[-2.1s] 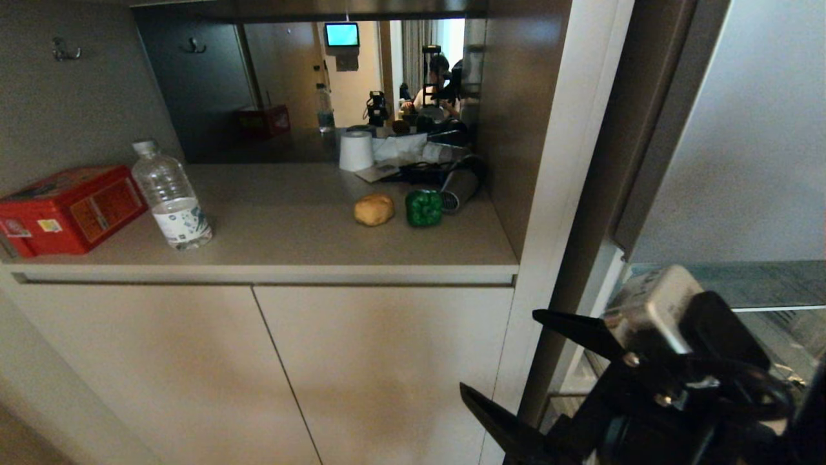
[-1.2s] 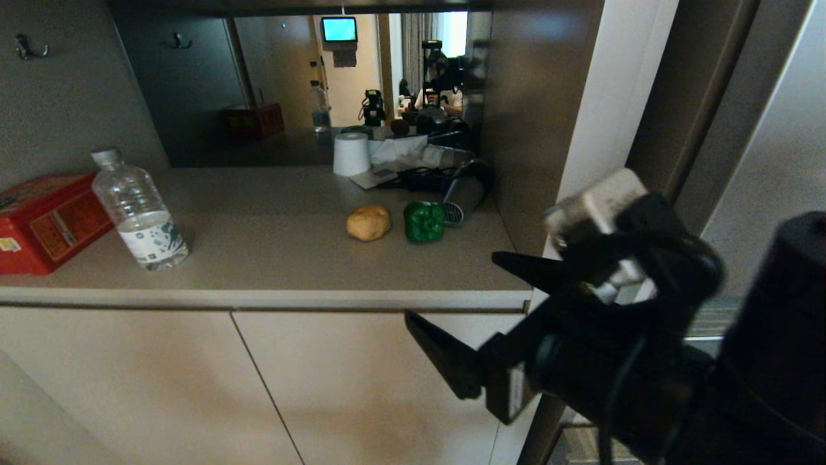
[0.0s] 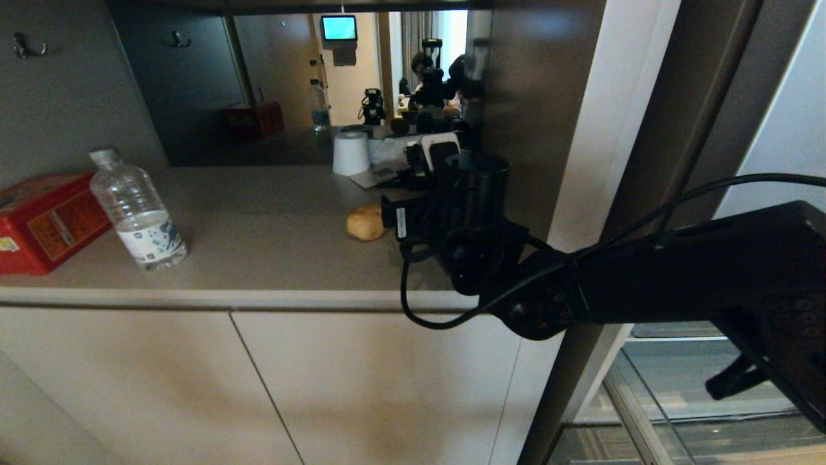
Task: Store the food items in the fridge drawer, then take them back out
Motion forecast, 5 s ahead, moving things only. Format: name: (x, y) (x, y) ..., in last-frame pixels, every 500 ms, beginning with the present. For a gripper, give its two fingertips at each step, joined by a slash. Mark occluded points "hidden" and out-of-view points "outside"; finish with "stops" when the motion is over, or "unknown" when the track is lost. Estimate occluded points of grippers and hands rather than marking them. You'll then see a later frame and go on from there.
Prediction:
robot's right gripper: (385, 191)/(450, 182) (391, 185)/(450, 178) (399, 189)/(456, 182) (399, 201)/(455, 193) (403, 207)/(457, 199) (405, 211)/(458, 203) (405, 201)/(460, 193) (405, 211)/(460, 202) (406, 219)/(459, 210) (413, 216)/(452, 209) (411, 209)/(448, 203)

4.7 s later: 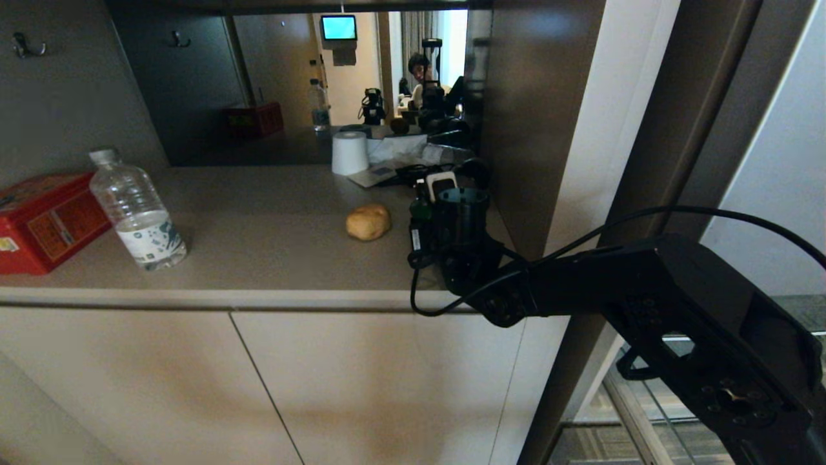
green bell pepper: (430, 218) (422, 223) (426, 245) (524, 306) (643, 363) (683, 394) (711, 425) (707, 442) (716, 433) (725, 374) (722, 360)
yellow-brown potato: (368, 222) (368, 222) (368, 222) (368, 222) (368, 222) (368, 222) (367, 223) (315, 232) (212, 250) (176, 261) (177, 261)
robot's right gripper: (414, 215)/(451, 208) (402, 213)/(442, 205) (396, 241)/(443, 228) (471, 326)/(524, 298) (592, 384)/(634, 340) (655, 396)/(691, 352) (658, 443)/(693, 390) outside/(691, 409) (664, 464)/(697, 413) (672, 368)/(720, 364) (691, 356)/(743, 376)

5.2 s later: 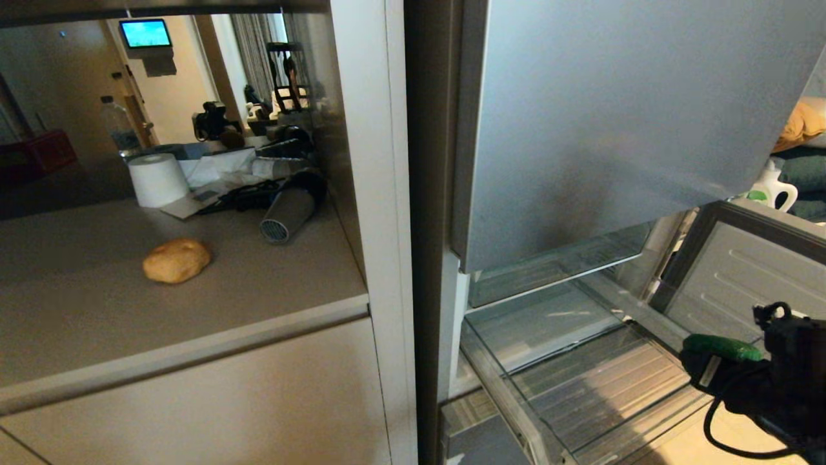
green bell pepper: (721, 359) (681, 331) (657, 320) (620, 336) (601, 323) (623, 313) (619, 315) (622, 316) (740, 362) (779, 381) hidden
yellow-brown potato: (177, 261) (177, 261) (177, 261) (177, 261) (177, 261) (177, 261) (177, 261) (177, 261) (303, 233) (336, 229) (336, 229)
robot's right gripper: (684, 351)/(734, 372) (651, 326)/(695, 339) (631, 317)/(674, 326) (618, 314)/(670, 325) (633, 310)/(672, 317) (687, 357)/(689, 356) (710, 402)/(712, 402) (723, 399)/(724, 398) (724, 401)/(725, 400) (698, 428)/(699, 426) (581, 405)/(583, 397)

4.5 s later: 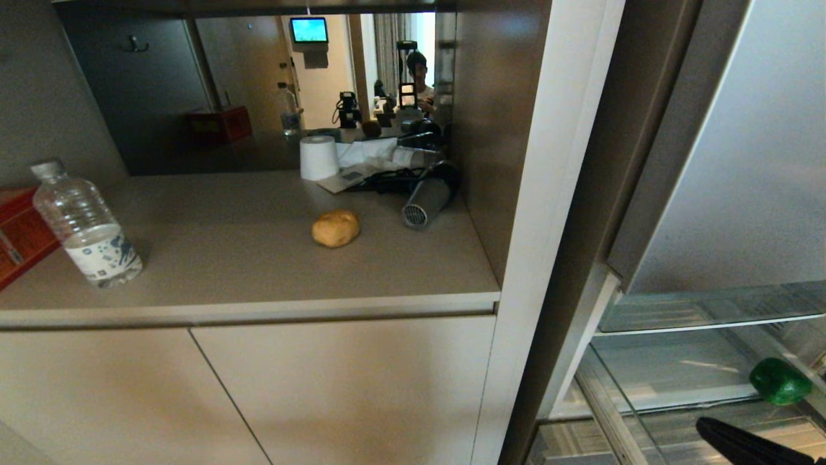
robot's right gripper: (702, 423)/(704, 422) (593, 409)/(594, 406) (423, 329)/(459, 292) (342, 253)/(400, 221) (313, 202)/(377, 171) (315, 199)/(374, 172) (313, 215)/(370, 189) (294, 218)/(362, 188) (327, 259)/(401, 214) (357, 220)/(427, 187) (357, 221)/(422, 197)

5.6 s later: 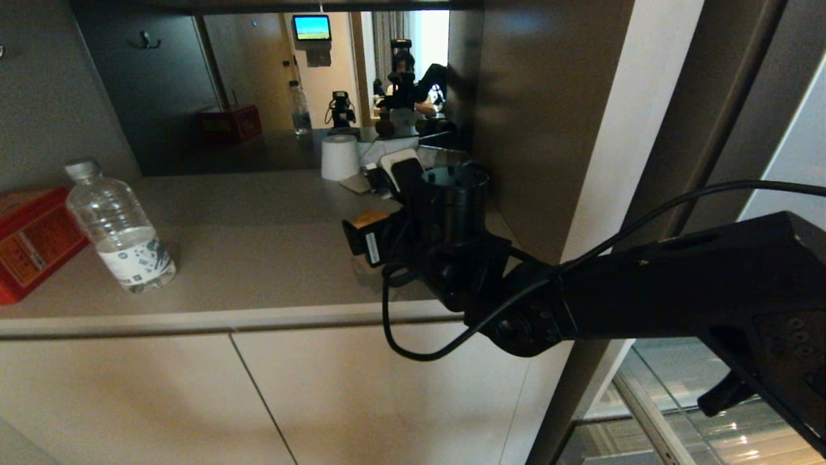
yellow-brown potato: (373, 229) (376, 229) (379, 229) (381, 229) (381, 228) (381, 227) (382, 222) (384, 215) (460, 261) (645, 379) (786, 449)
robot's right gripper: (347, 215)/(411, 193) (352, 196)/(411, 179) (359, 205)/(414, 190) (354, 220)/(407, 203) (355, 227)/(407, 210) (359, 227)/(403, 212) (362, 223)/(401, 210) (353, 208)/(398, 195) (398, 225)/(457, 212) (607, 388)/(663, 373) (765, 437)/outside

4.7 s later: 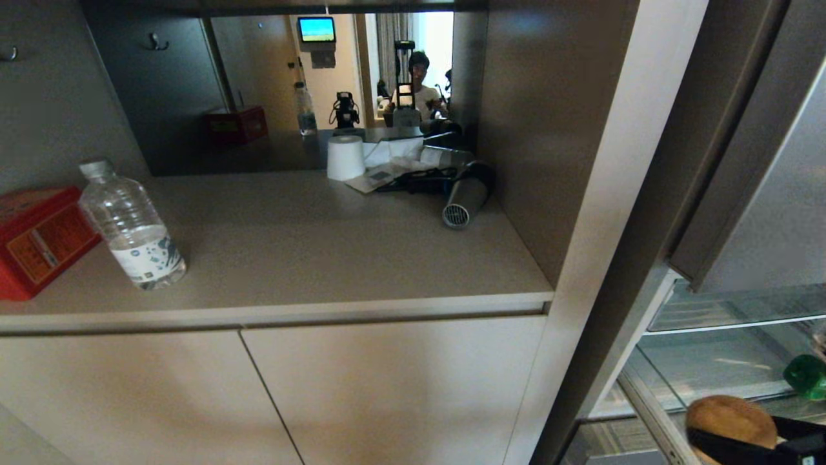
yellow-brown potato: (732, 434) (825, 460) hidden hidden (825, 385) (816, 392) (790, 419) (747, 455) (720, 454) (712, 453) (712, 453)
robot's right gripper: (691, 428)/(754, 420) (818, 447)/outside outside outside (814, 367)/outside (799, 360)/outside (781, 365)/outside (816, 362)/outside outside outside outside

